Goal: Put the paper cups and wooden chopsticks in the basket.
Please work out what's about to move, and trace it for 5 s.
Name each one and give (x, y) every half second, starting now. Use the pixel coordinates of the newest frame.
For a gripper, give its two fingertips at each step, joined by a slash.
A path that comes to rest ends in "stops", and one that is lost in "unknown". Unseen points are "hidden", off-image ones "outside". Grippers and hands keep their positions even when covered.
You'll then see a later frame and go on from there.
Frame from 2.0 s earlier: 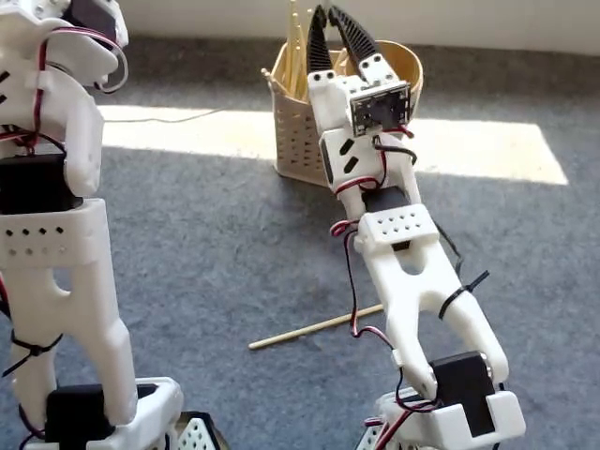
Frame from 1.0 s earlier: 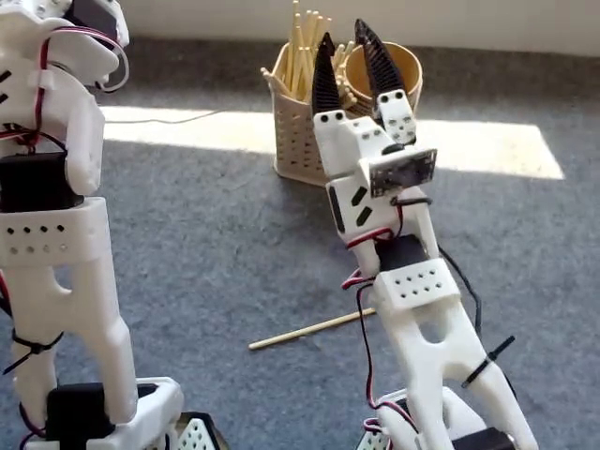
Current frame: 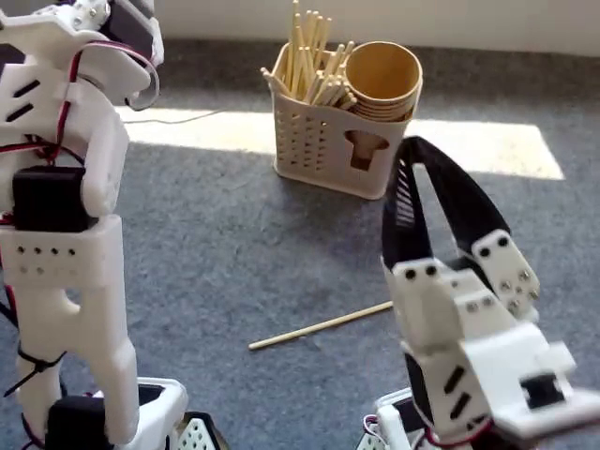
left gripper: outside outside (307, 190)/(336, 198) (322, 273)/(346, 290) (329, 302)/(345, 324) (329, 308)/(340, 329) (329, 314)/(335, 326) (313, 292)/(316, 298) (282, 243)/(286, 248) (270, 225)/(273, 230) (269, 223)/(273, 228)
right gripper: (408, 139)/(416, 137) (470, 250)/(478, 248) (512, 328)/(520, 326) (517, 339)/(525, 336) (516, 337)/(523, 335) (508, 332)/(515, 329) (497, 321)/(503, 318) (471, 293)/(478, 290) (445, 252)/(452, 251) (424, 216)/(430, 215) (400, 217)/(404, 216)

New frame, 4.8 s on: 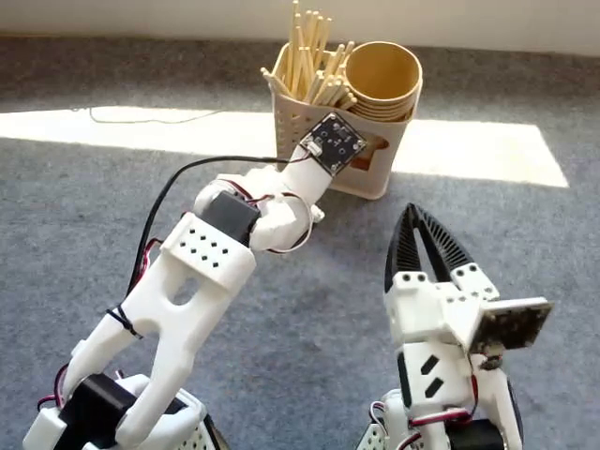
wooden chopstick: hidden hidden hidden (267, 73) (272, 65) (280, 52) (287, 38) (284, 42) (279, 50) (273, 58) (293, 79)
left gripper: (269, 226)/(273, 231) (268, 219)/(272, 223) (271, 188)/(276, 192) (266, 113)/(276, 118) (267, 63)/(280, 68) (277, 42)/(289, 45) (287, 20)/(299, 22) (280, 21)/(293, 23) (268, 28)/(283, 29) (257, 35)/(274, 35) (250, 44)/(277, 44)
right gripper: (409, 204)/(413, 203) (386, 235)/(391, 234) (387, 255)/(392, 254) (390, 275)/(395, 273) (388, 284)/(393, 282) (388, 284)/(393, 282) (388, 284)/(393, 282) (388, 284)/(393, 282) (388, 284)/(393, 282) (388, 284)/(393, 282) (396, 283)/(400, 282)

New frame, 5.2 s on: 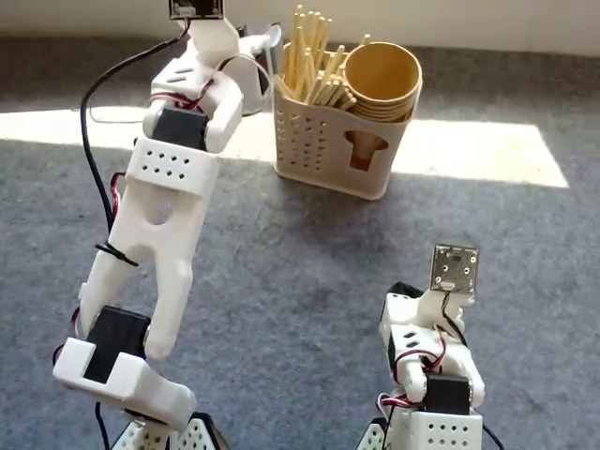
left gripper: (243, 26)/(277, 24) (233, 26)/(265, 24) (215, 54)/(224, 55) (199, 112)/(205, 113) (179, 168)/(184, 169) (144, 201)/(149, 202) (161, 240)/(166, 240) (155, 269)/(160, 269) (150, 309)/(155, 309) (153, 322)/(157, 322) (153, 322)/(157, 322)
right gripper: (396, 283)/(400, 282) (396, 283)/(400, 282) (396, 283)/(400, 282) (396, 283)/(400, 282) (396, 283)/(400, 282) (396, 283)/(400, 282) (395, 287)/(400, 286) (393, 305)/(397, 304) (391, 314)/(396, 313) stops

